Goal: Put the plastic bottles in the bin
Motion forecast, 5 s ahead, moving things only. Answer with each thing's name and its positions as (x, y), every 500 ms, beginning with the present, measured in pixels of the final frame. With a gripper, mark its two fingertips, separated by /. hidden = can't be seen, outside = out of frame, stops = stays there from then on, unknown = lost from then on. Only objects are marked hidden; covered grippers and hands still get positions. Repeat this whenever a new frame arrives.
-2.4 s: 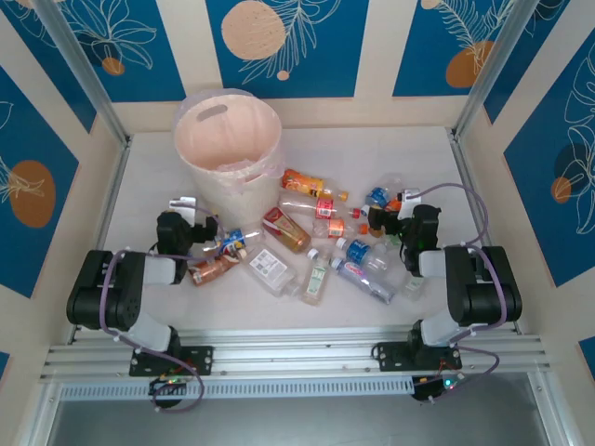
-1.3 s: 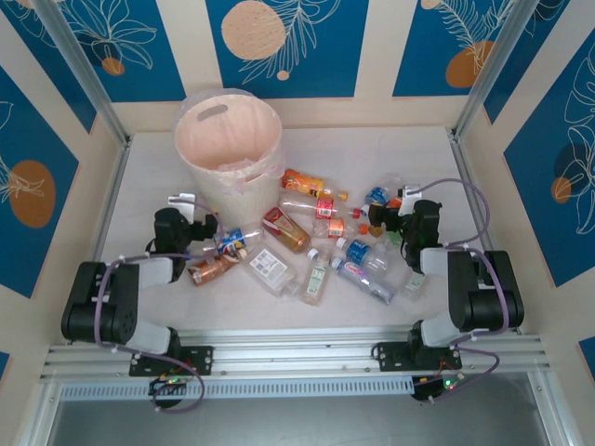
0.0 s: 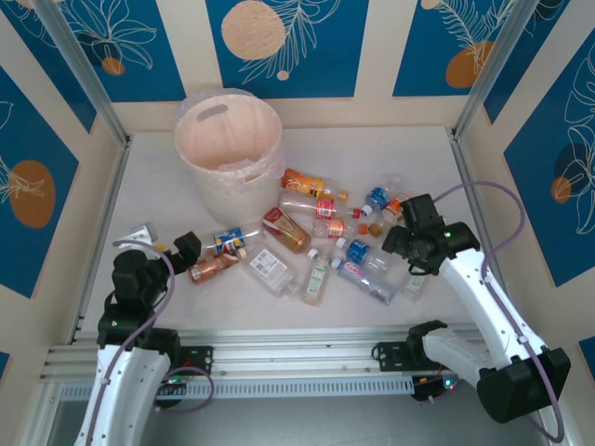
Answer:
clear bottle with pale green label: (416, 280) (416, 280) (416, 280) (416, 280) (416, 259) (364, 172) (281, 99) (242, 101) (226, 116) hidden hidden
robot's left gripper: (164, 245)/(192, 233) (164, 239)/(192, 229) (162, 240)/(191, 229) (159, 242)/(188, 230) (161, 249)/(189, 233) (164, 253)/(191, 236) (166, 252)/(193, 235) (166, 251)/(193, 234) (166, 252)/(193, 234) (165, 254)/(193, 237) (161, 258)/(191, 241)
robot's right gripper: (394, 245)/(425, 258) (419, 262)/(442, 286) (408, 259)/(432, 283) (405, 267)/(425, 287) (410, 257)/(425, 271) (362, 178)/(381, 183) (263, 97)/(284, 93) (228, 108)/(245, 102) (220, 129)/(236, 122) (215, 135)/(234, 124) (213, 128)/(235, 115)

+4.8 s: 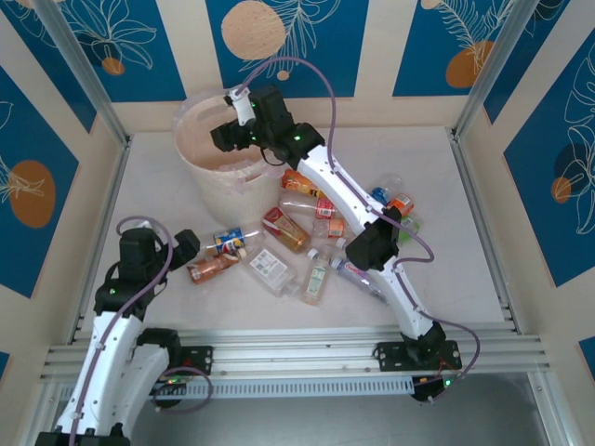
small brown bottle: (215, 267) (215, 267) (215, 267) (215, 267) (215, 267) (215, 271) (213, 273) (210, 274) (204, 273) (190, 269) hidden
robot's left gripper: (162, 256)/(191, 238) (165, 263)/(195, 247) (183, 255)/(216, 253) (192, 252)/(222, 257) (192, 261)/(223, 266) (200, 268)/(227, 271) (199, 275)/(227, 280) (202, 275)/(224, 278) (195, 275)/(216, 274) (170, 252)/(192, 247) (178, 160)/(202, 160)
robot's right gripper: (214, 133)/(235, 122) (217, 122)/(246, 107) (275, 110)/(316, 103) (356, 141)/(399, 144) (367, 146)/(411, 150) (369, 147)/(412, 152) (369, 149)/(412, 153) (374, 150)/(418, 155) (380, 149)/(424, 155) (381, 151)/(425, 157) (376, 156)/(420, 161)

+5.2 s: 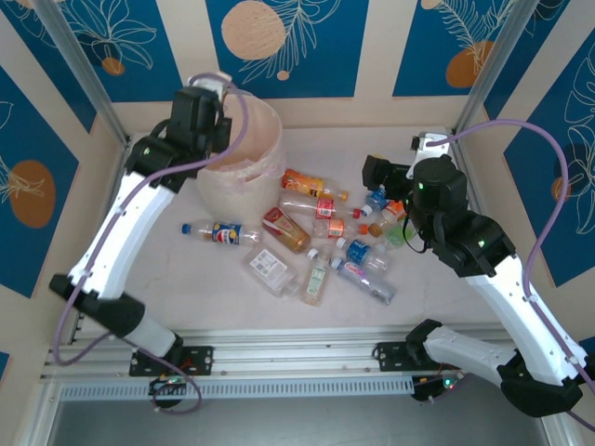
small brown bottle: hidden (226, 115) (227, 129) (232, 146) (235, 155) (235, 158) hidden hidden hidden hidden hidden
robot's left gripper: (194, 119)/(218, 123) (217, 102)/(237, 112) (213, 122)/(229, 134) (219, 139)/(233, 152) (224, 154)/(238, 168) (220, 152)/(242, 173) (203, 120)/(233, 141) (151, 127)/(196, 137) (131, 212)/(171, 198) (159, 259)/(184, 234) (167, 253)/(184, 224)
robot's right gripper: (376, 157)/(419, 162) (376, 167)/(418, 172) (379, 178)/(421, 184) (378, 182)/(419, 188) (377, 184)/(419, 190) (374, 185)/(415, 190) (373, 185)/(414, 190) (372, 187)/(413, 192) (371, 188)/(412, 192) (370, 188)/(410, 192) (357, 190)/(397, 193)

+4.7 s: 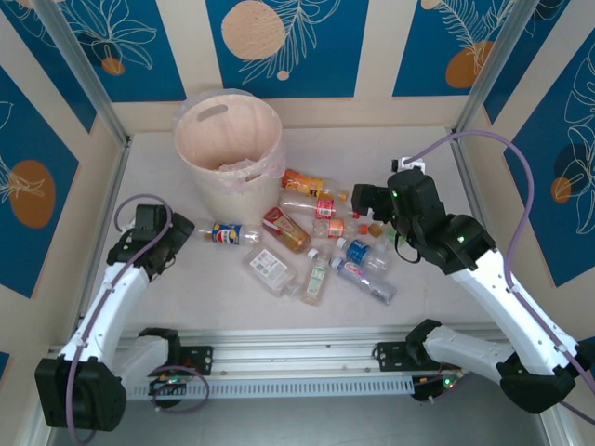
Pepsi bottle with blue cap: (224, 233) (224, 233) (224, 233) (225, 234) (225, 234) (225, 235) (218, 229) (200, 216) (161, 206) (177, 164) (194, 122)
robot's left gripper: (163, 256)/(183, 228) (173, 253)/(189, 225) (186, 251)/(201, 225) (199, 246)/(212, 221) (205, 246)/(217, 221) (206, 246)/(215, 225) (206, 237)/(214, 219) (173, 222)/(183, 205) (114, 206)/(133, 188) (90, 147)/(113, 130) (146, 105)/(166, 92)

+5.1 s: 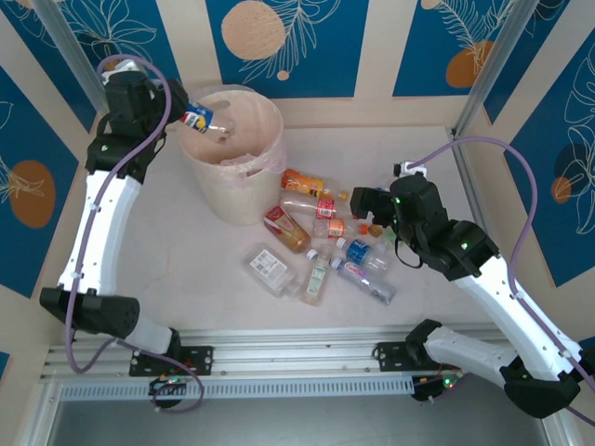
Pepsi bottle with blue cap: (196, 116) (227, 115) (239, 134) (246, 145) (246, 151) (243, 158) (234, 168) stops
robot's left gripper: (155, 101)/(175, 89) (198, 95)/(217, 88) (217, 111)/(236, 108) (230, 123)/(249, 123) (231, 132)/(252, 132) (228, 133)/(254, 133) (220, 123)/(251, 122) (181, 112)/(222, 107) (162, 191)/(197, 176) (197, 251)/(227, 236) (204, 252)/(234, 236)
robot's right gripper: (361, 193)/(400, 197) (361, 199)/(400, 204) (361, 200)/(400, 205) (360, 200)/(399, 205) (360, 200)/(399, 205) (360, 200)/(399, 205) (359, 201)/(398, 205) (339, 208)/(377, 206) (331, 219)/(368, 217) (326, 250)/(361, 250) (310, 274)/(342, 277)

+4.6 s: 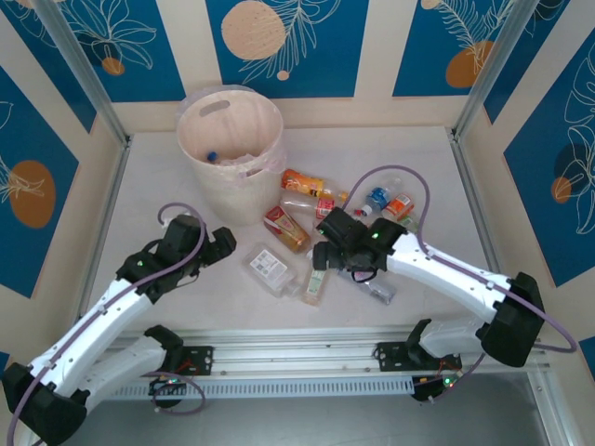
clear bottle with pale green label: (316, 278) (316, 278) (316, 278) (316, 277) (319, 277) (324, 257) (317, 182) (273, 108) (240, 98) (233, 115) (234, 144)
robot's right gripper: (323, 259)/(357, 259) (309, 274)/(340, 278) (305, 276)/(333, 280) (305, 276)/(329, 281) (309, 277)/(329, 280) (319, 267)/(338, 269) (311, 194)/(332, 195) (259, 99)/(280, 96) (223, 110)/(240, 104) (225, 125)/(242, 118) (225, 130)/(244, 121)

